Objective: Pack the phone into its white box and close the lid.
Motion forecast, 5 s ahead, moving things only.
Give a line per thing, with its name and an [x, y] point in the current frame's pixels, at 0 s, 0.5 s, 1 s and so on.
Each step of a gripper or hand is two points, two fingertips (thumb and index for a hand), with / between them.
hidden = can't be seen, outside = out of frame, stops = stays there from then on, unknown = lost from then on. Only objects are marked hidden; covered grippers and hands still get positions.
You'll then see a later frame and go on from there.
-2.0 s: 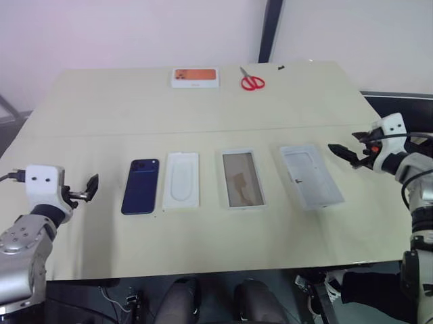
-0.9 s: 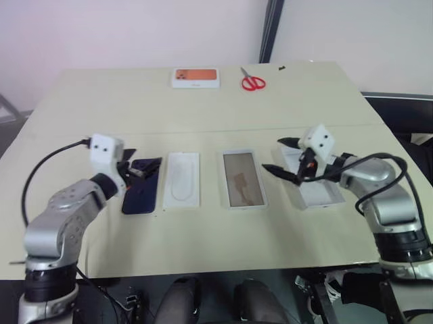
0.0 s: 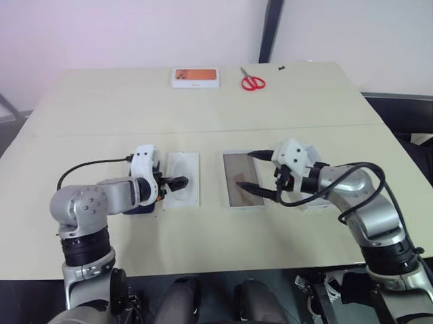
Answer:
white insert tray: [181, 180] [183, 171] [184, 162] [224, 163] [242, 176] [241, 180] [238, 180] [239, 179] stops
left gripper: [188, 180]/[179, 184] [182, 173]/[176, 177] [175, 166]/[172, 169] [212, 166]/[211, 171] [238, 170]/[234, 174] [222, 167]/[213, 168] [181, 173]/[159, 160] [185, 193]/[166, 173] [188, 195]/[170, 175] [189, 196]/[171, 176] [192, 196]/[174, 177]
right gripper: [235, 183]/[248, 154] [239, 193]/[247, 162] [242, 204]/[247, 171] [254, 195]/[260, 163] [261, 186]/[270, 156] [267, 176]/[275, 153] [245, 164]/[246, 161] [239, 167]/[239, 164] [235, 172]/[236, 170] [240, 175]/[241, 172] [233, 173]/[234, 170]

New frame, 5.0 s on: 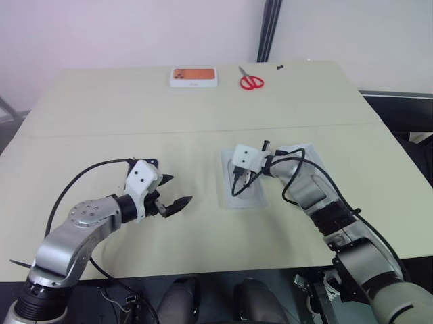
white insert tray: [242, 178] [241, 178] [241, 178] [241, 178] [232, 181] [212, 184] stops
white box base: [242, 179] [241, 179] [241, 179] [241, 180] [232, 182] [212, 185] stops
left gripper: [192, 196]/[174, 177] [190, 200]/[173, 180] [181, 216]/[165, 192] [184, 223]/[170, 195] [182, 224]/[168, 196] [172, 216]/[156, 192] [144, 192]/[121, 178] [131, 181]/[110, 179] [138, 184]/[125, 189] [146, 184]/[133, 190] [149, 181]/[139, 187]
right gripper: [233, 173]/[234, 170] [236, 187]/[236, 185] [243, 198]/[244, 181] [246, 217]/[246, 200] [235, 211]/[235, 208] [212, 209]/[212, 206] [197, 182]/[197, 179] [171, 178]/[171, 176] [151, 190]/[151, 187] stops

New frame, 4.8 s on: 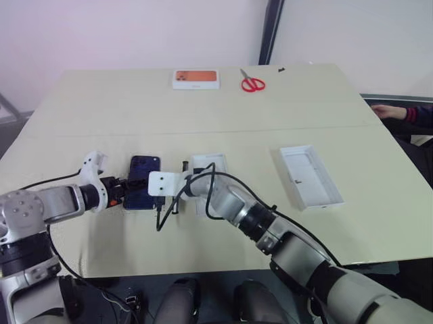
dark blue phone: [142, 182] [140, 182] [141, 178] [143, 175] [143, 176] [143, 177] [146, 171] [185, 172] [207, 178] [212, 180] [215, 182]
left gripper: [149, 182]/[137, 188] [149, 179]/[141, 185] [149, 177]/[144, 182] [148, 176]/[144, 180] [146, 178]/[143, 182] [144, 179]/[141, 183] [146, 174]/[144, 178] [185, 173]/[182, 177] [206, 178]/[203, 182] [211, 177]/[204, 183] [200, 175]/[193, 181]
right gripper: [155, 188]/[155, 185] [153, 189]/[153, 186] [154, 190]/[154, 188] [157, 190]/[157, 187] [159, 189]/[159, 186] [160, 187]/[160, 184] [172, 178]/[172, 175] [212, 173]/[212, 171] [234, 177]/[234, 175] [237, 180]/[238, 178] [239, 179]/[240, 177]
human hand: [371, 107]/[373, 111] [368, 103]/[369, 107] [366, 101]/[368, 106] [365, 98]/[368, 106] [366, 101]/[368, 107] [366, 104]/[369, 108] [370, 109]/[372, 112] [378, 119]/[380, 123] outside outside outside

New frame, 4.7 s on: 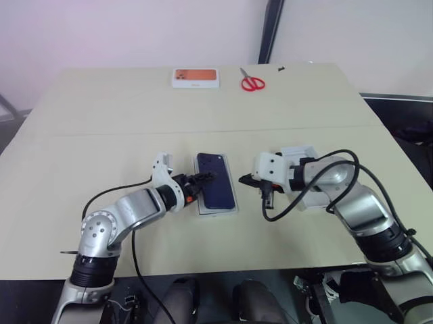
white box base: [216, 185] [215, 185] [214, 185] [216, 185] [223, 182] [251, 190] [263, 192] [263, 191] [261, 191] stops
dark blue phone: [216, 181] [214, 183] [213, 184] [216, 184] [223, 182] [251, 189] [263, 191] [263, 190] [261, 190] stops
white box lid: [311, 176] [311, 176] [311, 176] [311, 176] [311, 176] [311, 176] [311, 176] [311, 176] [311, 176] [311, 176] [302, 170]
left gripper: [216, 175]/[206, 182] [189, 175]/[183, 180] [162, 176]/[160, 178] [185, 186]/[184, 188] [206, 190]/[205, 192] [236, 199]/[235, 201] [247, 199]/[246, 201] [245, 194]/[244, 196] [230, 191]/[229, 193] [186, 198]/[186, 200] [191, 197]/[191, 199]
right gripper: [238, 181]/[239, 179] [240, 178]/[241, 176] [242, 175]/[243, 173] [238, 179]/[238, 177] [240, 181]/[241, 179] [270, 186]/[271, 184] [282, 190]/[283, 188] [282, 191]/[283, 189] [281, 191]/[283, 187] [283, 185]/[293, 178] [278, 181]/[287, 181]

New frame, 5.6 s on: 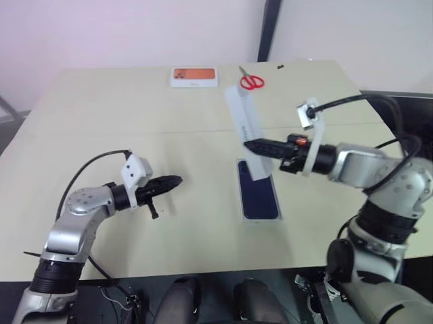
white box lid: [248, 132] [222, 170] [231, 183] [244, 185] [257, 187] [261, 187] [264, 186] [267, 187] [269, 187] stops
left gripper: [183, 178]/[182, 180] [192, 168]/[191, 170] [208, 172]/[207, 174] [217, 180]/[217, 182] [227, 187]/[227, 189] [236, 187]/[235, 189] [241, 182]/[241, 184] [244, 182]/[243, 184] [246, 181]/[245, 183] stops
right gripper: [244, 144]/[248, 145] [216, 171]/[222, 174] [230, 178]/[235, 181] [253, 179]/[257, 179] [277, 179]/[278, 178] [280, 182]/[281, 180] [283, 183]/[284, 181] [286, 184]/[287, 182] [288, 186]/[289, 184] [290, 188]/[290, 186] [290, 190]/[291, 188]

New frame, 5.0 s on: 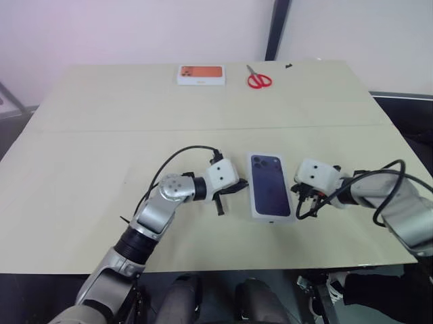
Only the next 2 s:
left gripper: [249, 182]/[248, 184] [247, 169]/[246, 171] [256, 178]/[256, 180] [243, 182]/[242, 184] [164, 176]/[165, 178]
right gripper: [290, 190]/[291, 188] [288, 189]/[289, 187] [280, 211]/[281, 209] [275, 198]/[275, 196] [293, 150]/[294, 148]

